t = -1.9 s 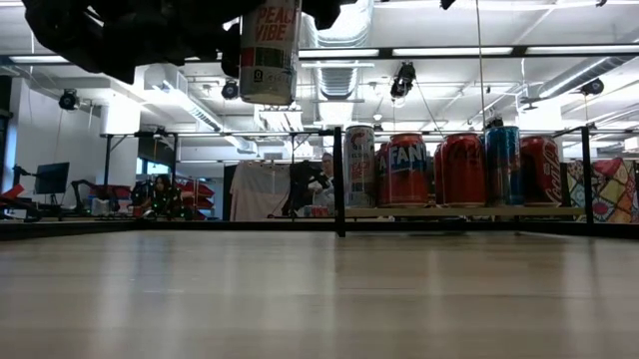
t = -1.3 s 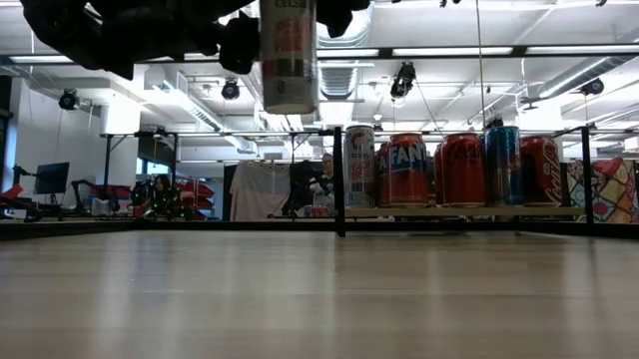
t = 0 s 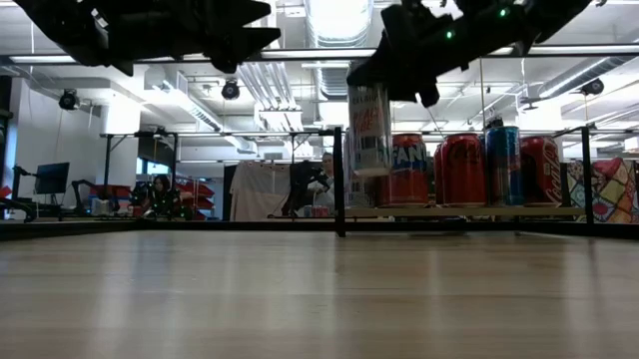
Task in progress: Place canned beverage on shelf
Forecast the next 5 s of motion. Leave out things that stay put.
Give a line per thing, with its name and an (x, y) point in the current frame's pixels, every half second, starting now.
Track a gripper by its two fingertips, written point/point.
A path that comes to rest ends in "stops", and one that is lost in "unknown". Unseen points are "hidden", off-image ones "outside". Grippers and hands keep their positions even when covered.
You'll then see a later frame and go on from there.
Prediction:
white Celsius Peach Vibe can: (369, 128) (369, 126) (373, 132) (371, 141) (368, 151) (368, 156) stops
robot's left gripper: (278, 31)/(269, 11) (277, 41)/(273, 25) (277, 39)/(276, 24) (278, 40)/(276, 25) (280, 46)/(278, 31) (282, 51)/(281, 37) stops
robot's right gripper: (351, 80)/(363, 93) (354, 83)/(370, 96) (358, 91)/(374, 102) (355, 112)/(374, 120) (353, 118)/(373, 125) (352, 122)/(373, 129) (353, 123)/(374, 130) (353, 122)/(373, 128) (353, 122)/(373, 128) (350, 125)/(371, 130) (349, 127)/(371, 132)

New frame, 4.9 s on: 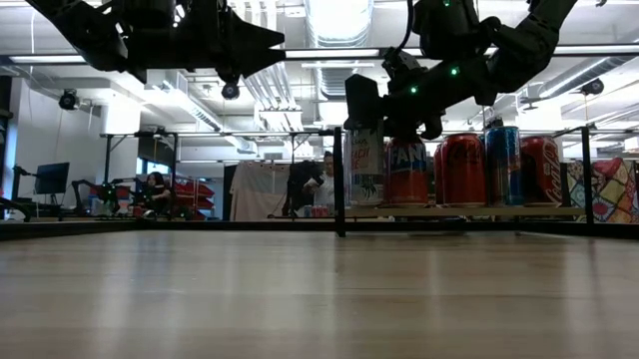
robot's left gripper: (284, 54)/(282, 40) (284, 54)/(282, 40) (284, 53)/(282, 40) (284, 54)/(282, 40) (284, 54)/(282, 41) (284, 54)/(282, 41) (284, 54)/(282, 41) (284, 54)/(282, 41) (284, 53)/(282, 39) (286, 41)/(286, 28) (305, 38)/(305, 37)
robot's right gripper: (350, 127)/(371, 132) (350, 127)/(372, 133) (350, 128)/(373, 134) (349, 133)/(374, 139) (349, 132)/(373, 138) (350, 129)/(375, 134) (345, 118)/(370, 124) (341, 104)/(367, 106) (346, 65)/(369, 70) (348, 60)/(362, 63) (364, 62)/(366, 63)

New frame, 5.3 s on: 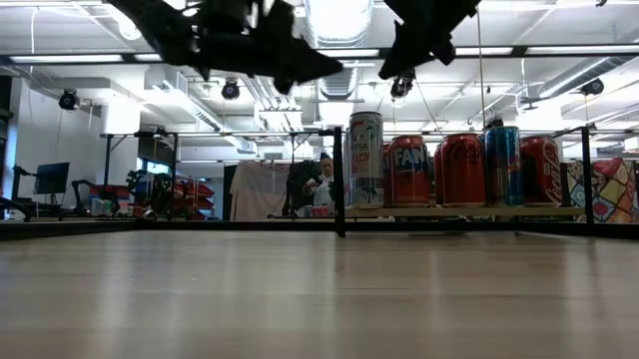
robot's left gripper: (337, 64)/(337, 64) (352, 90)/(352, 90) (350, 90)/(350, 90) (353, 99)/(353, 99) (354, 110)/(354, 110) (355, 111)/(355, 111) (357, 107)/(357, 107) (355, 98)/(355, 98) (355, 107)/(355, 107) (355, 105)/(355, 105) (351, 93)/(351, 93)
robot's right gripper: (382, 77)/(382, 77) (385, 110)/(385, 110) (375, 108)/(375, 108) (375, 110)/(375, 110) (376, 110)/(376, 110) (377, 111)/(377, 111) (380, 112)/(380, 112) (378, 114)/(378, 114) (379, 117)/(379, 117) (381, 118)/(381, 118) (388, 118)/(388, 118)

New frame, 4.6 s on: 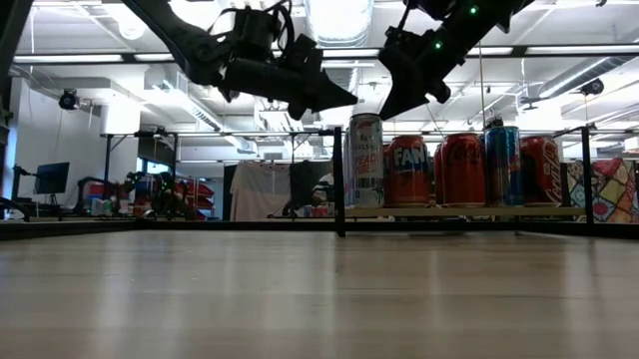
robot's left gripper: (354, 100)/(354, 100) (352, 97)/(352, 97) (353, 97)/(353, 97) (353, 98)/(353, 98) (354, 104)/(354, 104) (356, 109)/(356, 109) (356, 108)/(356, 108) (353, 87)/(353, 87) (325, 49)/(325, 49) (267, 4)/(267, 4) outside
robot's right gripper: (382, 118)/(382, 118) (387, 117)/(387, 117) (387, 118)/(387, 118) (385, 115)/(385, 115) (384, 116)/(384, 116) (381, 118)/(381, 118) (381, 121)/(381, 121) (384, 110)/(384, 110) (383, 77)/(383, 77) (398, 94)/(398, 94) (414, 112)/(414, 112)

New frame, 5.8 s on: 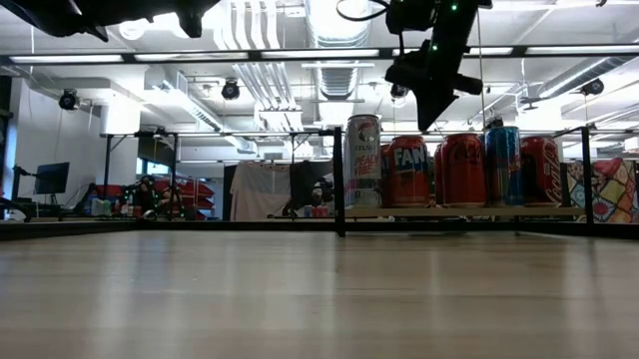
robot's right gripper: (423, 129)/(423, 129) (426, 134)/(426, 134) (425, 137)/(425, 137) (425, 137)/(425, 137) (420, 136)/(420, 136) (417, 136)/(417, 137) (414, 122)/(414, 122) (450, 118)/(450, 118) (440, 124)/(440, 124) (444, 132)/(444, 132) (450, 139)/(450, 139)

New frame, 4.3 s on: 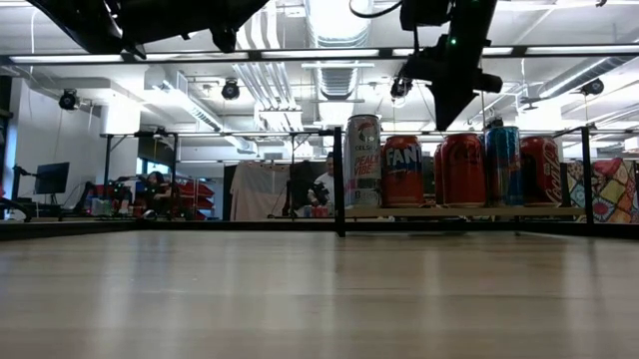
robot's right gripper: (442, 130)/(442, 130) (448, 138)/(448, 138) (450, 139)/(450, 139) (455, 140)/(455, 140) (446, 118)/(446, 118) (415, 60)/(415, 60) (418, 41)/(418, 41) (428, 6)/(428, 6) outside outside (518, 1)/(518, 1)

